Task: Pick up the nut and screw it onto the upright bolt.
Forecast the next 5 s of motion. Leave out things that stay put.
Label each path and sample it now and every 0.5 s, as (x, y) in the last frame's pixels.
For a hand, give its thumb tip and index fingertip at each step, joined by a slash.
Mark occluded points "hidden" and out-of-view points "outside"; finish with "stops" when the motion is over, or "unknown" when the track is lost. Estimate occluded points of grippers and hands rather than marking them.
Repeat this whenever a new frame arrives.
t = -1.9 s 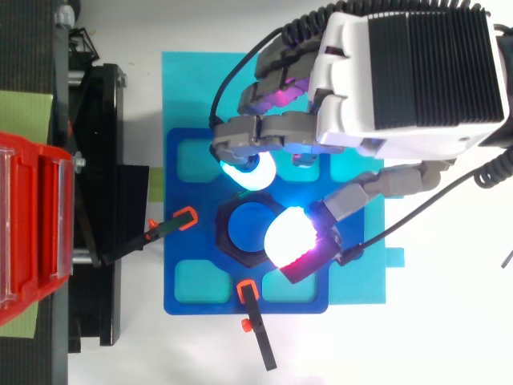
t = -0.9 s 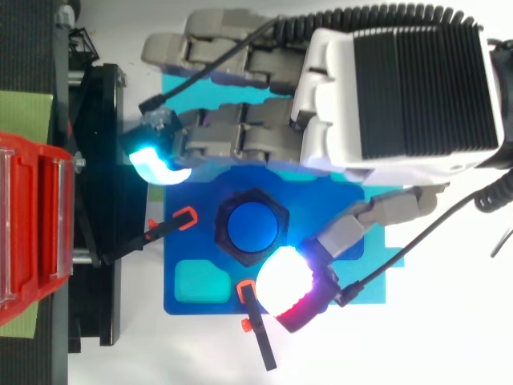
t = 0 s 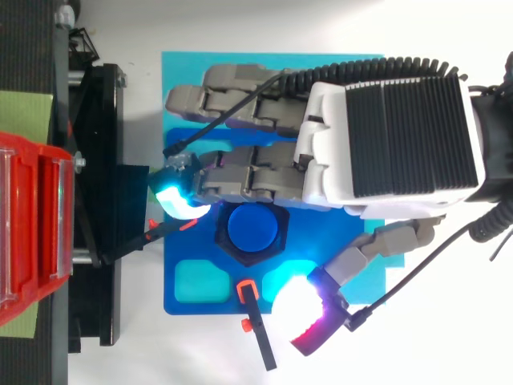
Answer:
robot hand with glowing fingertips: (286, 319)/(178, 206) (293, 310)/(185, 215) (292, 282)/(200, 216) (286, 301)/(213, 203) (278, 302)/(224, 196) (288, 293)/(254, 191) (289, 289)/(239, 179) (281, 298)/(202, 175) (268, 319)/(176, 204) (264, 323)/(173, 217) (269, 312)/(191, 209)

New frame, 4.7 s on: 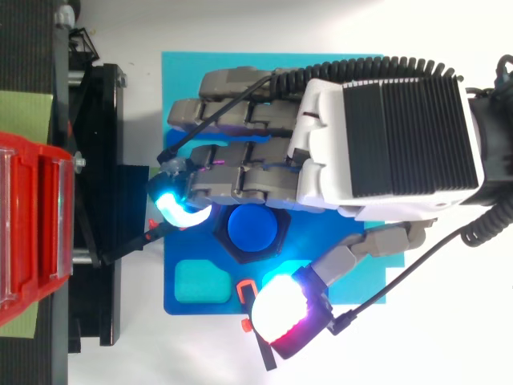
robot hand with glowing fingertips: (266, 319)/(178, 214) (270, 307)/(199, 206) (273, 293)/(220, 196) (274, 275)/(241, 184) (275, 257)/(262, 172) (271, 269)/(229, 172) (267, 281)/(196, 172) (273, 279)/(202, 175) (272, 290)/(200, 186) (265, 305)/(192, 201) (260, 315)/(191, 213)

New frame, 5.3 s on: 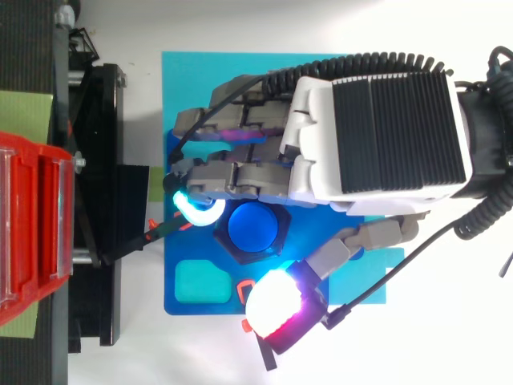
robot hand with glowing fingertips: (261, 315)/(198, 214) (260, 302)/(207, 205) (259, 288)/(216, 195) (266, 269)/(248, 180) (266, 271)/(206, 165) (265, 296)/(180, 183) (264, 315)/(183, 206) (266, 313)/(190, 206) (268, 311)/(198, 207) (272, 302)/(205, 206) (276, 285)/(212, 199)

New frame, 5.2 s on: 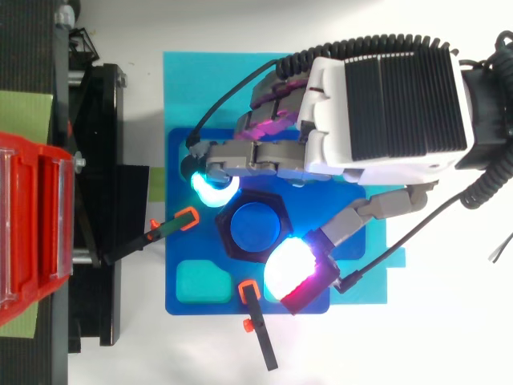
robot hand with glowing fingertips: (278, 278)/(215, 196) (281, 276)/(218, 194) (282, 278)/(219, 195) (281, 278)/(219, 194) (283, 272)/(223, 189) (297, 265)/(246, 180) (322, 264)/(254, 166) (349, 265)/(244, 152) (433, 201)/(343, 71) (433, 233)/(465, 79) (449, 241)/(463, 93)

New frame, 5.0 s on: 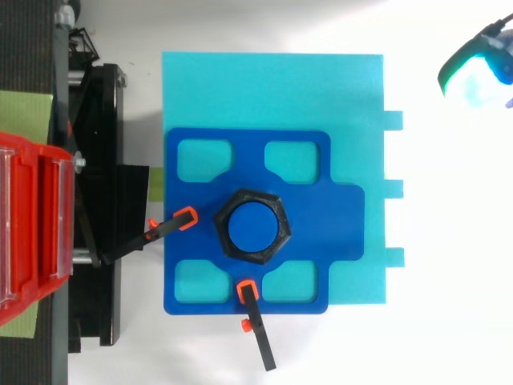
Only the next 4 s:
robot hand with glowing fingertips: (449, 241)/(463, 93) (457, 249)/(447, 122) (457, 249)/(446, 124) stops

